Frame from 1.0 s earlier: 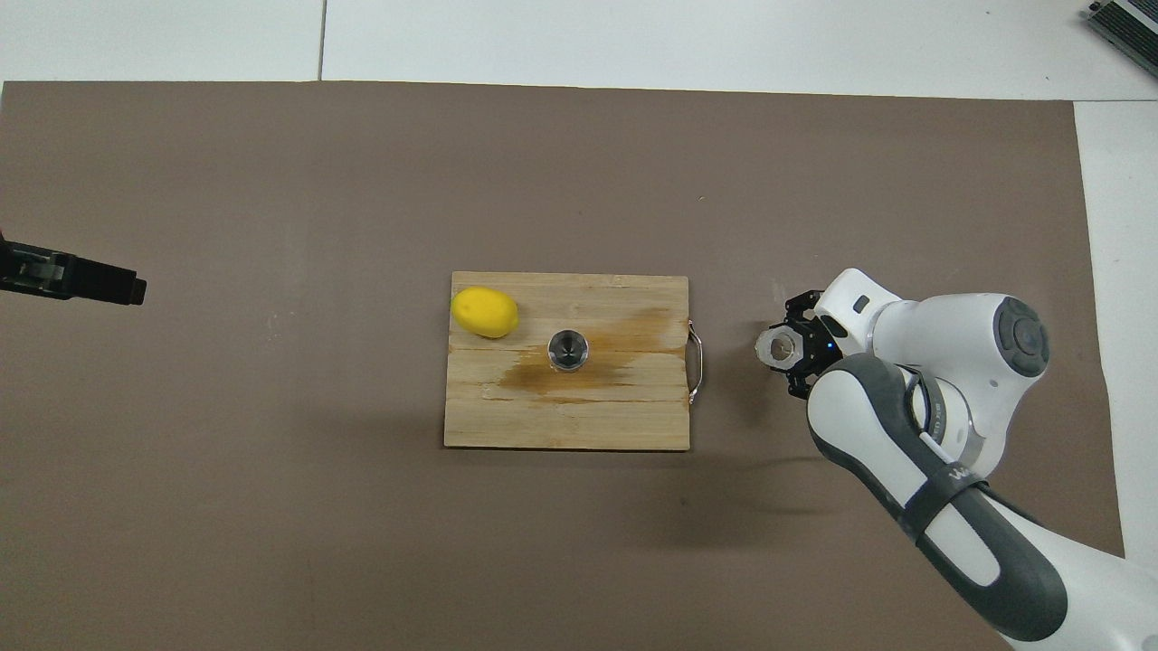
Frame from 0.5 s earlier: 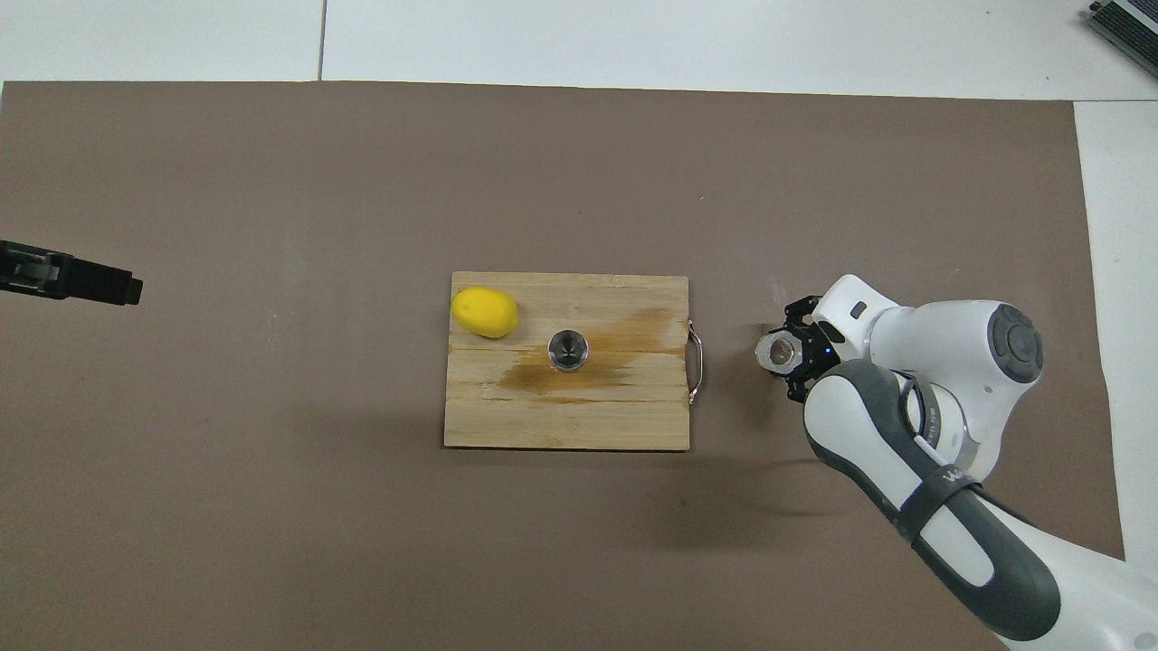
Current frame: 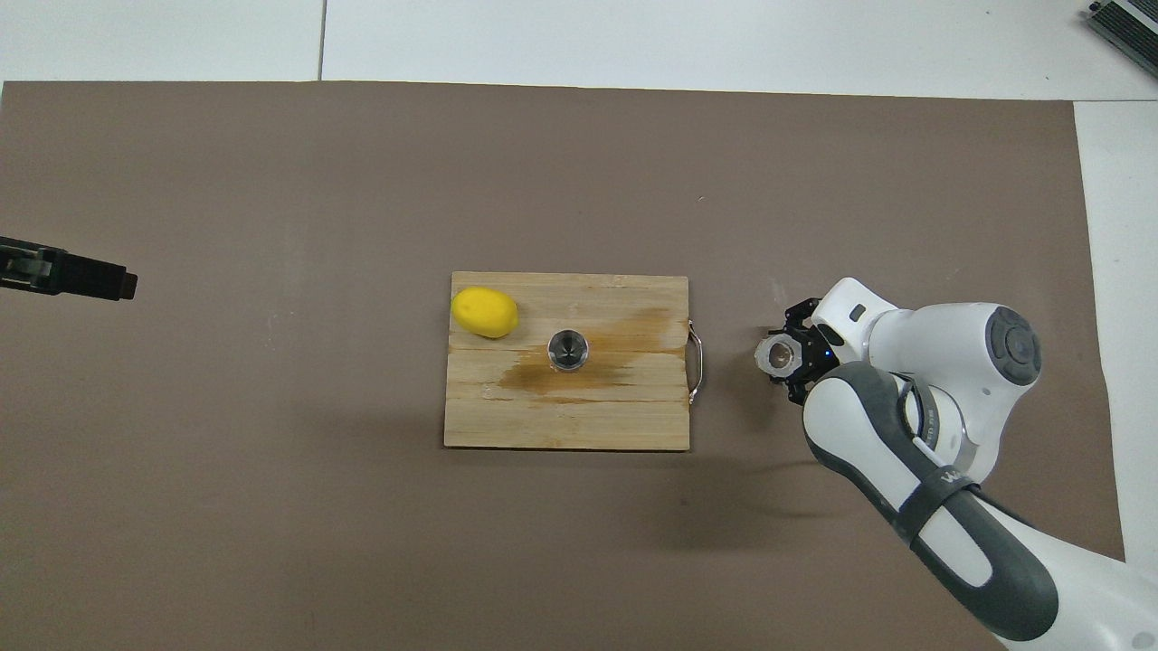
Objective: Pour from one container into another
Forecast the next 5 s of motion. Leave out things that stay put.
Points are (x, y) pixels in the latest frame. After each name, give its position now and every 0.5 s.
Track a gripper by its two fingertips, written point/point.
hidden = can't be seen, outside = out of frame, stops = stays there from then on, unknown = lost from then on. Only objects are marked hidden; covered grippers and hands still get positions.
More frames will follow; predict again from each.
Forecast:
robot's right gripper: (778, 324)/(781, 384) (782, 320)/(785, 384) (845, 308)/(845, 380) (948, 266)/(933, 344) (1013, 229)/(966, 303) (1026, 246)/(949, 283) (1035, 283)/(938, 278) (1050, 325)/(948, 308) (1044, 324)/(944, 307) (1036, 326)/(937, 311) (1034, 325)/(936, 315)

